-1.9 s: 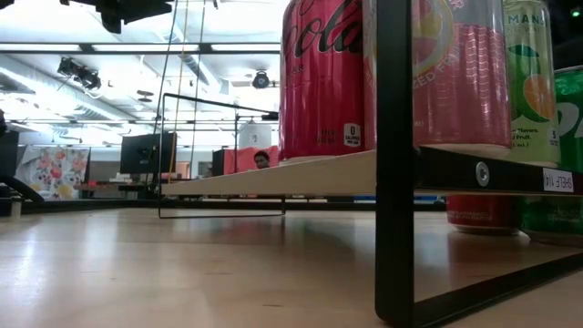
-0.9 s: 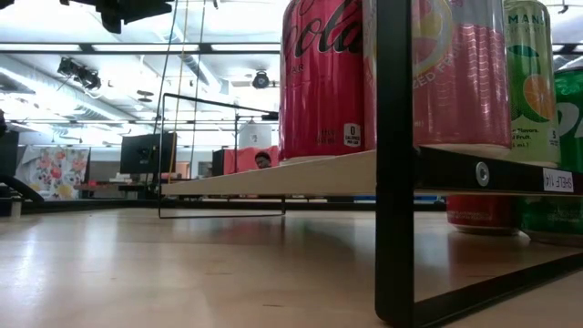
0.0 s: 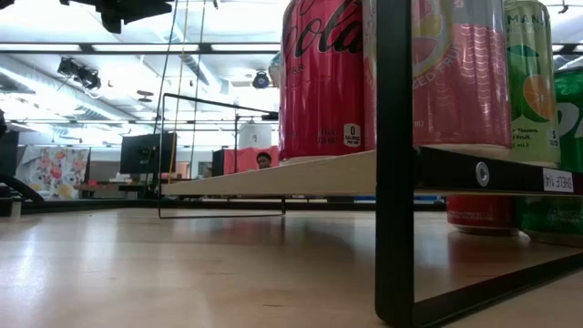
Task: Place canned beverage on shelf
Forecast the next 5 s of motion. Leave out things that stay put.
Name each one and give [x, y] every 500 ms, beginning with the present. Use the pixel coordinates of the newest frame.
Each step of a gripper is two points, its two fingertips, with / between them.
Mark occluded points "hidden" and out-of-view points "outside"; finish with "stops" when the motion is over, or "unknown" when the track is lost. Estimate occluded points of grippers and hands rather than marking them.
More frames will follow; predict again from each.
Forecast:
robot's right gripper: outside/[350, 33] [359, 47]/[376, 65] [345, 66]/[364, 84] [355, 64]/[373, 81] [342, 64]/[362, 86] [321, 48]/[344, 76] [318, 42]/[342, 70] [303, 48]/[330, 69] [312, 30]/[334, 53] [366, 42]/[349, 52] [363, 68]/[339, 75]

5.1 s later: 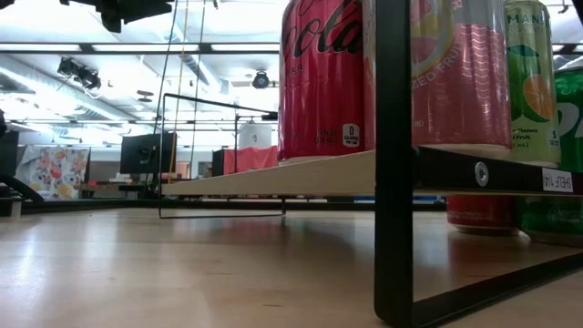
blue Red Bull can: hidden hidden hidden hidden hidden hidden [300, 96] [293, 93] [287, 93] stops
robot's right gripper: [360, 73]/[337, 80] [354, 71]/[331, 79] [343, 79]/[324, 79] [325, 85]/[313, 82] [329, 75]/[313, 78] [337, 63]/[318, 70] [347, 52]/[323, 62] [336, 42]/[313, 54] [331, 35]/[308, 49] [388, 74]/[366, 77] [449, 25]/[439, 37]

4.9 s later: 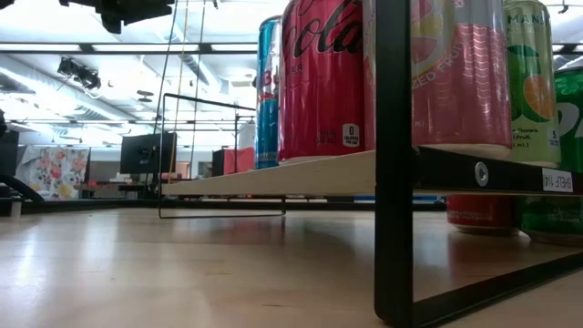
robot's right gripper: [430, 35]/[419, 44] outside/[577, 25] outside outside outside outside [499, 33]/[506, 51] [425, 17]/[429, 40] [395, 22]/[402, 47] [407, 30]/[413, 54] [422, 51]/[422, 73]

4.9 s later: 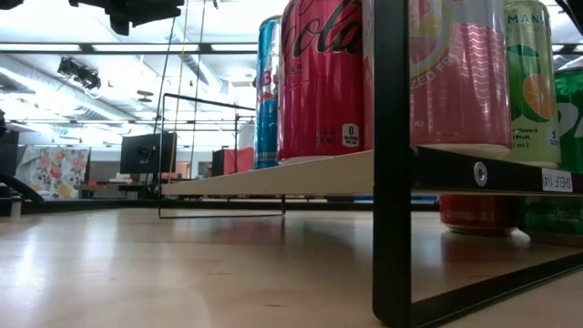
robot's right gripper: [416, 45]/[419, 67] [423, 51]/[419, 77] [423, 32]/[419, 65] outside/[397, 41] outside/[398, 13] [457, 12]/[455, 38] [477, 24]/[480, 43] [471, 23]/[477, 43] [464, 26]/[469, 43] [491, 39]/[482, 49] outside/[541, 34]

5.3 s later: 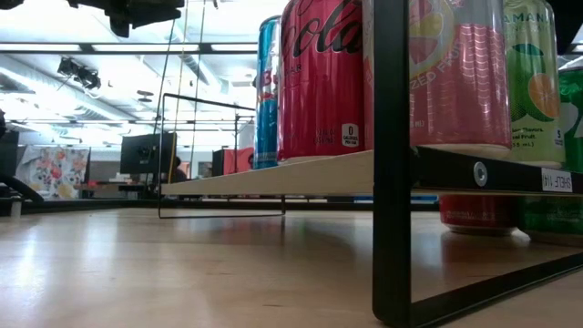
red soda can: [477, 168] [477, 168] [477, 168] [477, 168] [477, 168] [477, 168] [475, 168] [469, 169] [467, 171] stops
robot's left gripper: [179, 15]/[183, 6] [179, 15]/[183, 6] [179, 15]/[183, 6] [181, 8]/outside [192, 10]/outside [194, 12]/outside stops
robot's right gripper: outside/[552, 35] [573, 32]/[532, 51] [478, 56]/[469, 66] [462, 53]/[449, 64] [482, 69]/[460, 79] [469, 73]/[452, 87] [470, 101]/[454, 112] [454, 94]/[442, 102] [460, 101]/[450, 101] [456, 91]/[449, 91] [451, 104]/[447, 110]

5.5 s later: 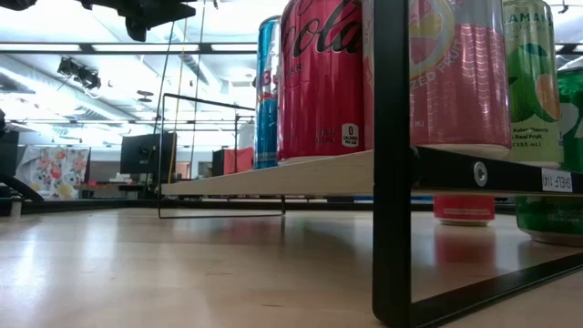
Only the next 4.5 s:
robot's left gripper: [194, 13]/[197, 1] [194, 13]/[197, 0] [194, 13]/[197, 1] [194, 13]/[197, 1] [187, 6]/[193, 1] outside outside stops
robot's right gripper: [460, 132]/[457, 133] [436, 119]/[441, 123] [370, 54]/[384, 69] [335, 49]/[352, 64] [331, 64]/[354, 77] [327, 61]/[356, 73] [328, 54]/[358, 73] [332, 70]/[361, 87] [335, 72]/[362, 90] [335, 56]/[364, 80]

